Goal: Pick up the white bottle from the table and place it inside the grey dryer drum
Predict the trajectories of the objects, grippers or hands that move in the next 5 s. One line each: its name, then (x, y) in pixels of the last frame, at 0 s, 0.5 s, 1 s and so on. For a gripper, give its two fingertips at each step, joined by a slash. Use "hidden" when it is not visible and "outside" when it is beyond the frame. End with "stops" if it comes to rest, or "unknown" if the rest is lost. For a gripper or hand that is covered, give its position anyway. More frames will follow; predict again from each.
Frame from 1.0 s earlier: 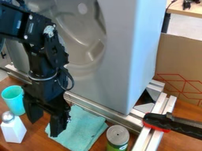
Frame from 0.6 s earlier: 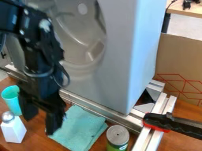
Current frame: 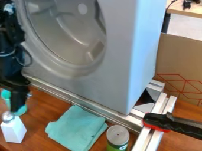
white bottle with silver cap: (13, 128) (13, 128) (13, 128) (13, 129) (11, 123) (12, 112) (32, 77) (53, 44) (59, 45) (66, 46) (73, 48)
black robot gripper: (0, 99)/(14, 111) (0, 101)/(6, 113) (0, 113)/(15, 123) (0, 117)/(10, 127) (0, 117)/(9, 124) (0, 106)/(8, 112) (18, 71)/(28, 76) (38, 39)/(49, 43) (44, 41)/(57, 47) (51, 43)/(66, 50) (58, 45)/(74, 53)

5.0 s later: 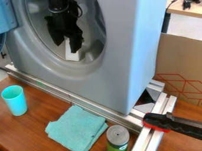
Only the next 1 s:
black robot gripper: (58, 45)/(74, 53) (48, 65)/(65, 74) (39, 84)/(57, 95)

